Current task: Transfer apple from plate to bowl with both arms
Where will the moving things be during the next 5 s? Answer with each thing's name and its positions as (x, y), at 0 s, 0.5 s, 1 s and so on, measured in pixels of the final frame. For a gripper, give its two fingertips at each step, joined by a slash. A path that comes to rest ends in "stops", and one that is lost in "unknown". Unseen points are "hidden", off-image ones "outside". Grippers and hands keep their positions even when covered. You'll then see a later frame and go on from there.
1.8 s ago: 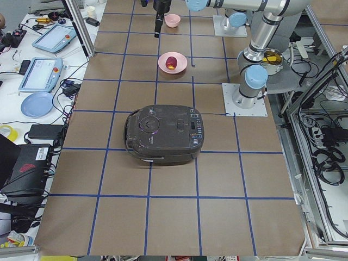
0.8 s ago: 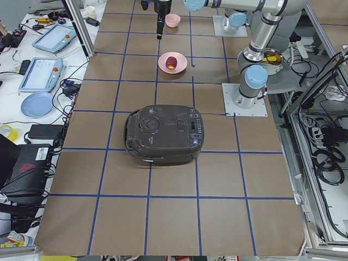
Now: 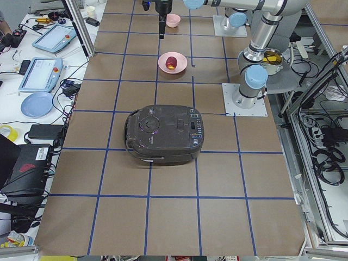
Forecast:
robot's left gripper: (161, 40)/(162, 30) (163, 41)/(163, 30) (162, 42)/(162, 32) (161, 39)/(162, 29) (161, 38)/(162, 28) (161, 39)/(162, 28) (160, 41)/(161, 31) (164, 50)/(165, 40) (169, 62)/(169, 53) (170, 67)/(172, 58) (170, 67)/(172, 60)
robot's right gripper: outside outside outside outside outside outside outside outside outside (167, 11)/(169, 5) (172, 21)/(173, 15)

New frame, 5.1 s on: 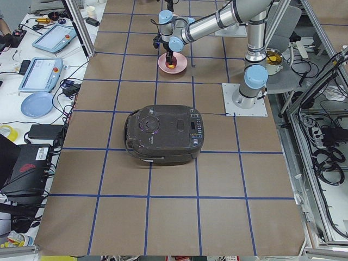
red apple: (171, 63) (166, 56) (161, 49) (156, 47) (156, 47) (156, 47) (157, 45) (158, 43) (159, 40) (165, 36) (170, 36)
robot's left gripper: (170, 67)/(172, 60) (166, 61)/(168, 54) (160, 52)/(161, 45) (155, 50)/(156, 43) (155, 50)/(155, 43) (156, 51)/(156, 43) (156, 52)/(156, 45) (156, 52)/(156, 44) (161, 44)/(159, 37) (168, 36)/(164, 29) (172, 39)/(168, 33)
robot's right gripper: (173, 22)/(174, 16) (173, 24)/(174, 20) (174, 22)/(174, 20) (171, 16)/(171, 16) (169, 24)/(169, 24) (172, 34)/(172, 34) (174, 38)/(174, 38) (171, 36)/(172, 32) (162, 17)/(164, 10) (161, 1)/outside (161, 0)/outside

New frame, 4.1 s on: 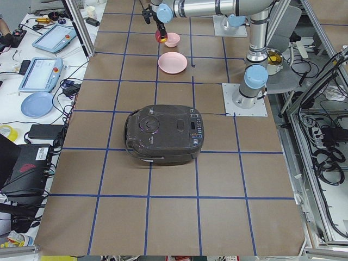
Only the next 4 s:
red apple: (162, 36) (166, 36) (171, 36) stops
robot's left gripper: (163, 41)/(160, 34) (169, 36)/(165, 30) (173, 39)/(169, 34) (176, 41)/(172, 35) (174, 38)/(170, 29) (170, 33)/(168, 23) stops
robot's right gripper: (161, 11)/(163, 4) (161, 0)/outside (161, 0)/outside outside outside outside outside outside outside

